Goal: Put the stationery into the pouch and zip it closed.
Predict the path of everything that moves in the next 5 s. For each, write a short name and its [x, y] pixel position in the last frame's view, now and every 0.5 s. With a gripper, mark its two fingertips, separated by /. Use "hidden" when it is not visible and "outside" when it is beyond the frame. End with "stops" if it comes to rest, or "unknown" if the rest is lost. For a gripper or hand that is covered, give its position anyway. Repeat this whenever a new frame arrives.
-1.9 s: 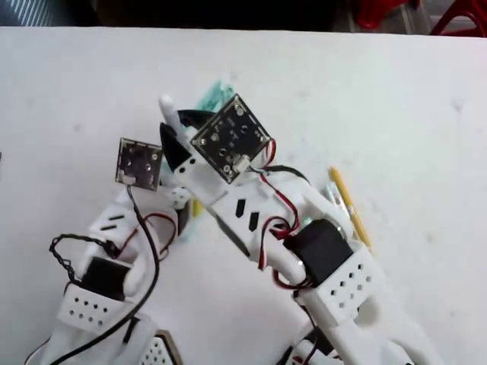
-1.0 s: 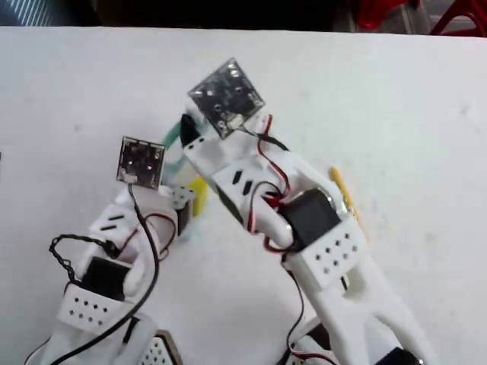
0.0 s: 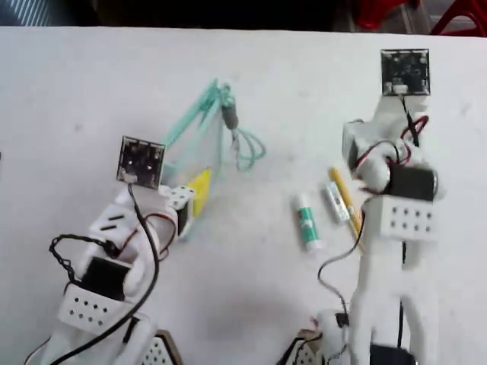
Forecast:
yellow pen: [352, 210] [351, 210] [351, 211] [350, 211] [349, 212] [353, 215] [357, 215] [361, 214] [358, 210] [357, 201] [286, 125]
right gripper: [358, 147]/[382, 144] [340, 185]/[362, 181] [332, 195]/[354, 190] [327, 197]/[350, 191] [334, 194]/[349, 191] [347, 196]/[359, 195] [353, 194]/[366, 193] [356, 189]/[371, 189] [354, 180]/[370, 180] [352, 166]/[369, 165] [273, 104]/[288, 100]

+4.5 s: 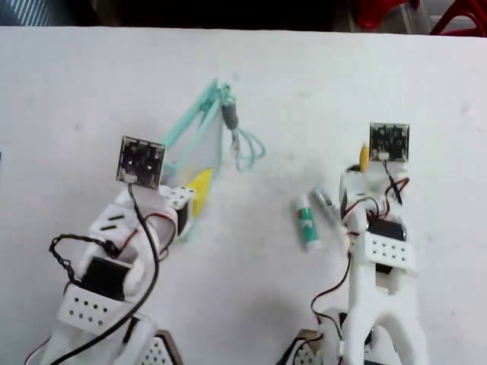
yellow pen: [357, 201] [286, 125] [229, 86] [214, 87] [210, 95] [205, 104] hidden hidden hidden hidden hidden
right gripper: [352, 166]/[369, 165] [273, 104]/[288, 100] [211, 73]/[228, 64] [197, 74]/[214, 65] [193, 82]/[210, 73] [189, 90]/[206, 81] [191, 103]/[215, 87] [188, 116]/[221, 89] [234, 126]/[266, 105] [321, 172]/[347, 167] [309, 197]/[334, 188]

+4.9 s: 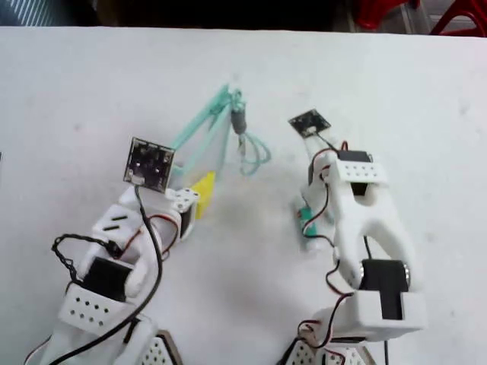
light blue pencil lead case: [327, 204] [328, 206] hidden hidden hidden hidden [342, 192] [343, 192] [327, 165] [307, 134] [233, 100]
right gripper: [307, 196]/[333, 188] [314, 199]/[336, 190] [320, 200]/[339, 193] [324, 201]/[341, 196] [327, 197]/[344, 193] [329, 193]/[348, 189] [332, 189]/[351, 185] [333, 189]/[352, 185] [316, 161]/[335, 154] [293, 131]/[315, 120] [219, 98]/[240, 84]

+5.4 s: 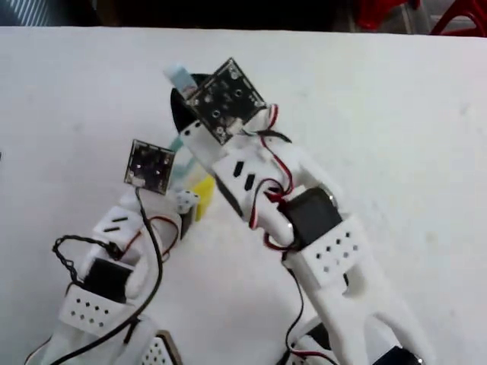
light blue pencil lead case: [189, 90] [196, 115] [193, 110] [191, 105] [193, 101] [201, 97] [203, 96] [203, 97] hidden hidden hidden
left gripper: [170, 176]/[177, 179] [172, 176]/[179, 180] [167, 175]/[174, 178] [163, 173]/[169, 177] [159, 172]/[166, 175] stops
right gripper: [174, 88]/[192, 75] [181, 114]/[199, 100] [180, 114]/[203, 96] [179, 113]/[207, 92] [181, 113]/[213, 90] [186, 114]/[221, 89] [221, 56]/[234, 49] [223, 48]/[231, 41] [244, 66]/[253, 60] [273, 87]/[283, 82] [301, 107]/[312, 104]

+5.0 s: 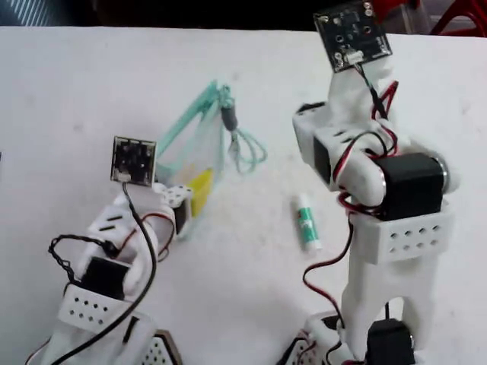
green and white glue stick: [308, 223] [308, 223] [308, 223] [308, 223] [309, 223] [312, 223] [313, 209] [294, 167] [290, 162] [296, 169] [295, 179]
right gripper: [301, 107]/[312, 104] [323, 130]/[338, 128] [306, 165]/[332, 159] [294, 195]/[323, 187] [293, 209]/[319, 202] [299, 213]/[320, 208] [301, 199]/[320, 195] [279, 157]/[298, 152] [277, 150]/[298, 144] [283, 158]/[306, 151] [282, 168]/[303, 159]

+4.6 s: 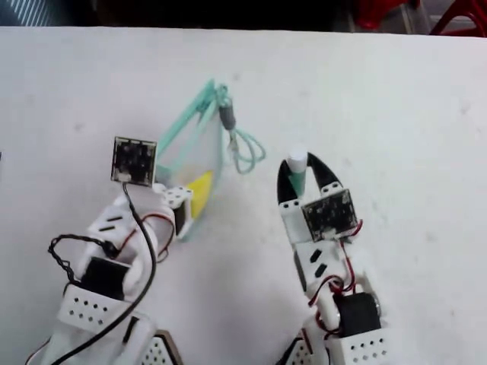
translucent pouch with teal zipper: [191, 157] [191, 157] [191, 157] [191, 157] [191, 157] [193, 157] [201, 161] [210, 165] [209, 165] [205, 163] [203, 163]
green and white glue stick: [298, 170] [294, 181] [294, 183] [294, 184] [294, 184] [296, 178] [290, 141] [230, 93] [215, 93] [197, 94] [199, 114]
left gripper: [158, 171]/[165, 175] [158, 171]/[165, 175] [158, 171]/[165, 175] [158, 171]/[165, 175] [158, 171]/[165, 175] [160, 172]/[167, 176] [170, 176]/[177, 180] [180, 180]/[186, 184] [179, 180]/[185, 184] [173, 178]/[180, 182] [171, 177]/[178, 181]
right gripper: [285, 160]/[307, 152] [281, 170]/[301, 160] [281, 171]/[301, 162] [281, 173]/[301, 163] [281, 173]/[301, 163] [283, 167]/[304, 157] [274, 131]/[300, 119] [209, 86]/[241, 70] [197, 89]/[225, 75] [179, 90]/[204, 77] [180, 113]/[206, 97]

